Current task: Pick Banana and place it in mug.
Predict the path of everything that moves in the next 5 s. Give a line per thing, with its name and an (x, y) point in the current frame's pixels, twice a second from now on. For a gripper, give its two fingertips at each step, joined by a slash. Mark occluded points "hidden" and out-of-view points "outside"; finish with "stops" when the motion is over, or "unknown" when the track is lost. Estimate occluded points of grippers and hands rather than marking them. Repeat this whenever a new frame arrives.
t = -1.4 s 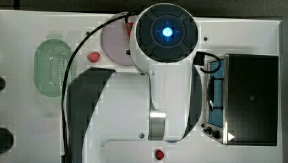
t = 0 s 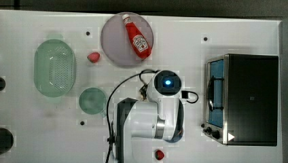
yellow peeled banana: hidden (152, 100) (152, 100) (152, 100) (154, 97) hidden hidden (91, 108) (91, 106) (92, 104) (93, 103)
gripper: (162, 111)/(147, 97) (159, 103)/(142, 93) (160, 108)/(145, 100) (154, 101)/(147, 97) (156, 97)/(147, 93) (160, 95)/(150, 90) (123, 95)/(111, 92) (88, 111)/(78, 110) (77, 103)/(68, 100) (94, 112)/(82, 106) (97, 108)/(79, 99)

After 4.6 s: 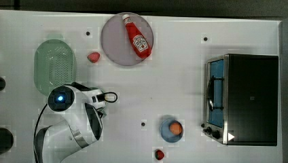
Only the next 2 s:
gripper: (97, 114)/(83, 108) (100, 106)/(81, 96) (124, 95)/(103, 76) (178, 113)/(160, 83) (185, 114)/(169, 86)

